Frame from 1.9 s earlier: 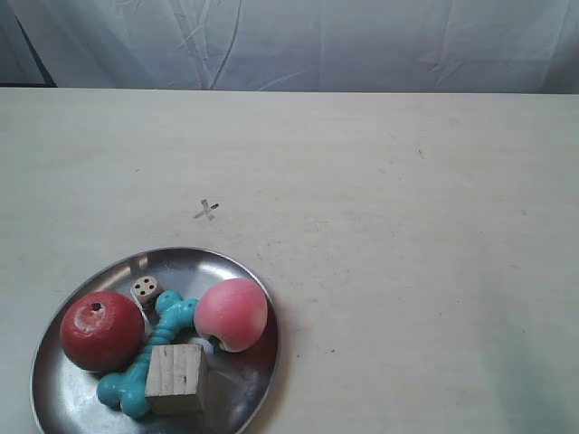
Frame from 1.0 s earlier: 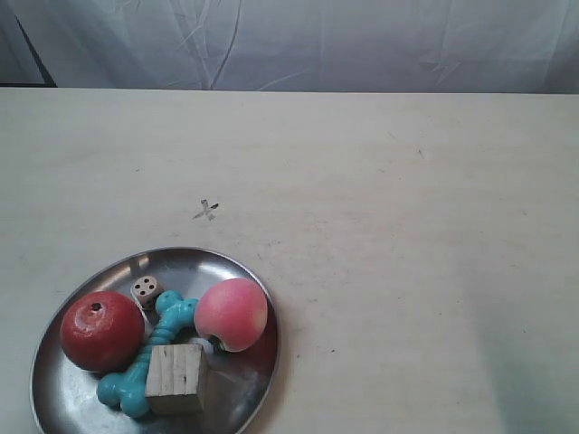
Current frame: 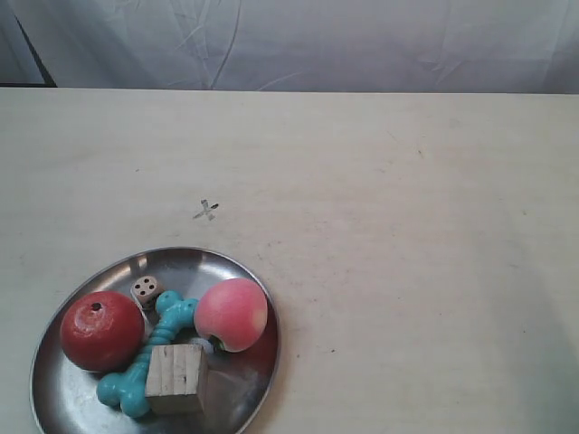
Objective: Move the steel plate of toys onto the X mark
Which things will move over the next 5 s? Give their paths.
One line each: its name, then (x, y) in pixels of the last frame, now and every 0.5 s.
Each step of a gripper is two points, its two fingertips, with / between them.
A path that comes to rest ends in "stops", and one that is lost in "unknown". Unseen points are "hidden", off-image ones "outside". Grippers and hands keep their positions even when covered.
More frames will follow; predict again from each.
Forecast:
steel plate of toys: (156, 349) (156, 349) (156, 349) (156, 349) (156, 349) (156, 349) (156, 349) (156, 349) (156, 349) (157, 343) (155, 318)
robot's left gripper: outside outside outside (35, 284)/(35, 284) (19, 303)/(20, 303) (21, 340)/(22, 340) (4, 351)/(42, 334) (4, 350)/(43, 332) (37, 365)/(73, 344) (54, 356)/(67, 348) (55, 338)/(66, 333)
robot's right gripper: outside outside (522, 224)/(522, 225) (374, 322)/(374, 322) (317, 320)/(317, 320) (301, 334)/(325, 336) (291, 375)/(317, 375) (263, 379)/(288, 384) (258, 373)/(283, 380) (261, 365)/(270, 367) (253, 345)/(258, 346)

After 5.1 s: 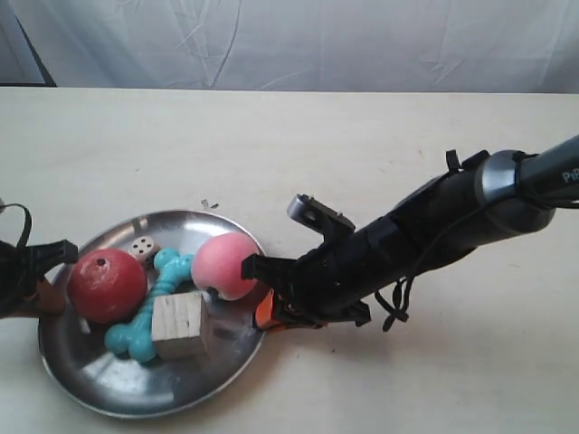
steel plate of toys: (155, 312) (175, 228) (189, 217) (189, 225) stops
robot's left gripper: (57, 317)/(67, 312) (83, 216)/(92, 212) (111, 208)/(117, 205) (104, 219)/(130, 209) (86, 199)/(114, 191) (75, 131)/(76, 131) (64, 64)/(65, 64) outside outside outside outside
robot's right gripper: (250, 329)/(256, 331) (261, 235)/(264, 237) (272, 239)/(275, 240) (260, 235)/(284, 246) (290, 217)/(315, 228) (317, 198)/(318, 198) (333, 111)/(334, 111) (424, 77)/(424, 77) (420, 120)/(421, 119) (518, 110)/(518, 110) outside

